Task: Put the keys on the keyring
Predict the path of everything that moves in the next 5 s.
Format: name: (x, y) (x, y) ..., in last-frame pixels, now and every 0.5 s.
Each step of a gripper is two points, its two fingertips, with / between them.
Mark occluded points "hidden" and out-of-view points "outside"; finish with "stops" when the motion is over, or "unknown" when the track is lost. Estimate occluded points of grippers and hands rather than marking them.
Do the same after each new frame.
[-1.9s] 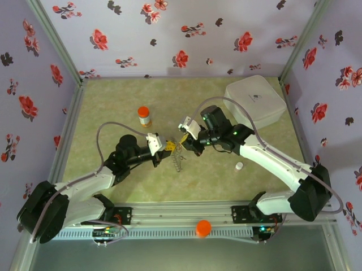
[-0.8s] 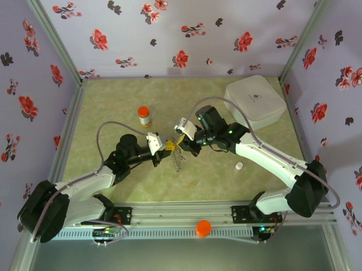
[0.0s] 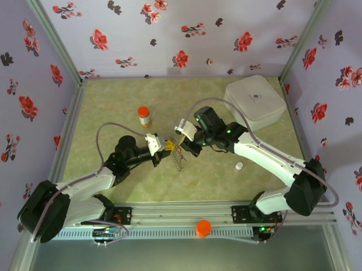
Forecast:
key with red tag: (179, 148) (179, 151) (180, 152) (180, 153) (181, 155) (181, 156) (180, 157) (180, 156) (179, 155) stops
robot's right gripper: (181, 144)/(181, 144) (183, 143)/(187, 135) (187, 140)/(191, 131) (184, 148)/(186, 138) (184, 149)/(185, 140) (179, 150)/(179, 146) (179, 150)/(179, 149) (179, 149)/(179, 149) (178, 151)/(178, 151) (184, 150)/(185, 142) (183, 151)/(183, 145)

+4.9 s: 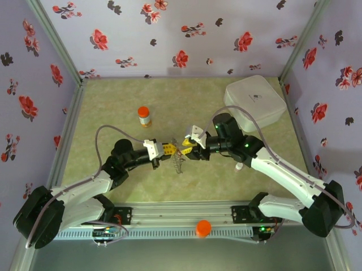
robot's right gripper: (183, 151)/(184, 145) (182, 149)/(182, 149) (181, 149)/(181, 148) (185, 152)/(186, 145) (181, 153)/(181, 148) (180, 152)/(180, 151) (180, 150)/(180, 150) (182, 154)/(182, 153) (182, 154)/(182, 151) (185, 155)/(186, 148) (186, 147)/(189, 141)

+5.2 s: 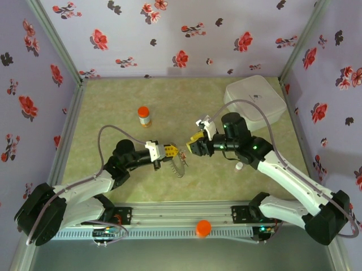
robot's right gripper: (188, 144)/(192, 139) (185, 151)/(188, 147) (185, 151)/(186, 150) (185, 151)/(185, 151) (186, 149)/(189, 146) (186, 153)/(188, 146) (182, 153)/(183, 148) (181, 152)/(181, 152) stops

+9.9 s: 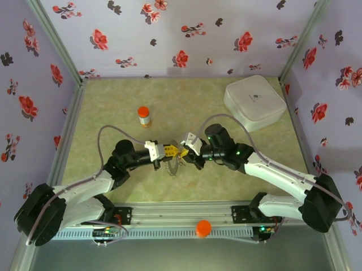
large metal keyring disc: (174, 158) (177, 160) (179, 162) (178, 162) (180, 159) (183, 161) (179, 160) stops
robot's right gripper: (181, 155)/(181, 155) (183, 157)/(184, 152) (183, 155)/(184, 150) (181, 154)/(181, 153) (183, 151)/(183, 151) (181, 153)/(181, 152) (183, 154)/(183, 149) (186, 158)/(187, 151) (184, 158)/(185, 153) (183, 154)/(183, 153) (181, 155)/(181, 154)

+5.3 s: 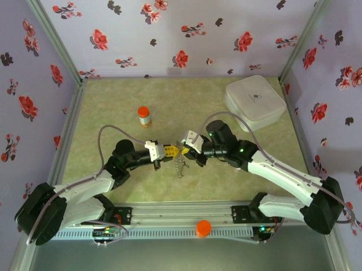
large metal keyring disc: (179, 160) (178, 160) (179, 160) (183, 157) (177, 155) (165, 155) (168, 155) (172, 156) (176, 157) stops
key with red tag: (183, 152) (187, 150) (187, 150) (190, 148) (183, 146) (176, 148) (190, 154) (195, 156) (200, 157) stops
key with black tag: (186, 165) (185, 159) (184, 164) (188, 161) (182, 159) (175, 160) (186, 163) (191, 165) (194, 167) stops
robot's left gripper: (179, 151)/(179, 151) (179, 151)/(179, 151) (179, 151)/(179, 152) (178, 146)/(180, 155) (154, 120)/(162, 128) (124, 110)/(136, 114) (123, 111)/(135, 114) (125, 112)/(137, 115) (101, 116)/(124, 116) (95, 135)/(116, 133) (100, 130)/(120, 129)
robot's right gripper: (182, 152)/(182, 151) (186, 149)/(186, 148) (186, 149)/(186, 148) (189, 146)/(189, 146) (184, 145)/(184, 145) (169, 144)/(169, 143) (192, 150)/(192, 150) (199, 154)/(200, 147) (224, 123)/(238, 119) (243, 128)/(256, 129) (246, 123)/(260, 126)

